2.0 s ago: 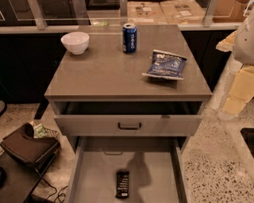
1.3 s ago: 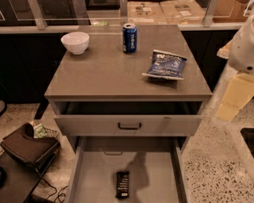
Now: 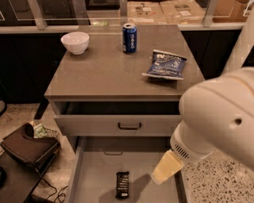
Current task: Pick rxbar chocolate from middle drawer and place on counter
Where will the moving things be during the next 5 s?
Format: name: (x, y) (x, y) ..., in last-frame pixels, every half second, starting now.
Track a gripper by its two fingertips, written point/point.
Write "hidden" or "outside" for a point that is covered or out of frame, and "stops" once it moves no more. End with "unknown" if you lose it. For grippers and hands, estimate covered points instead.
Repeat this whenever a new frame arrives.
robot gripper with yellow fingers: (155, 181)/(181, 136) (146, 176)/(175, 139) (144, 174)/(175, 139) (136, 176)/(164, 147) (123, 185)/(151, 164) (116, 184)/(145, 168) (115, 182)/(144, 169) (114, 183)/(144, 170) (113, 186)/(143, 175) (111, 189)/(143, 179) (111, 192)/(142, 181)

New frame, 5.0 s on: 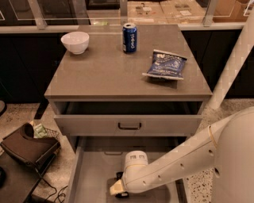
robot gripper with yellow fingers: (111, 192)/(142, 181) (105, 193)/(140, 184) (103, 192)/(139, 184) (103, 189)/(140, 182) (104, 187)/(140, 181) (104, 187)/(140, 181) (102, 189)/(139, 182) (103, 188)/(140, 183) (106, 187)/(138, 183) (111, 187)/(135, 184) (116, 186)/(132, 184)

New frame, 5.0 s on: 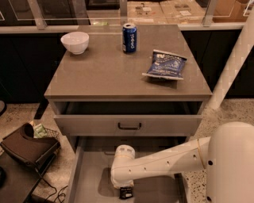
black rxbar chocolate bar: (125, 186) (123, 185) (121, 184) (118, 181) (116, 176) (115, 167) (113, 158) (111, 148) (109, 139) (107, 125) (104, 102)
robot gripper with yellow fingers: (116, 186)/(132, 184) (115, 186)/(131, 184) (113, 185)/(127, 182) (111, 183)/(124, 179) (110, 180)/(121, 174) (108, 171)/(119, 165) (106, 163)/(117, 156) (104, 153)/(115, 146) (103, 143)/(113, 136) (100, 128)/(111, 122) (97, 105)/(108, 99)

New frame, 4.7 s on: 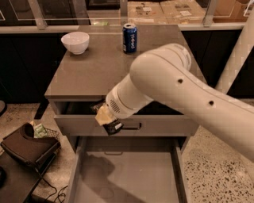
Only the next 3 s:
black rxbar chocolate bar: (106, 117) (103, 94) (101, 79) (94, 69) (86, 67) (84, 71) (86, 84)
robot gripper with yellow fingers: (99, 121)/(110, 114) (97, 98)/(107, 91) (96, 83)/(105, 77) (89, 73)/(98, 67) (81, 71)/(90, 64) (77, 73)/(91, 62) (70, 77)/(100, 53)

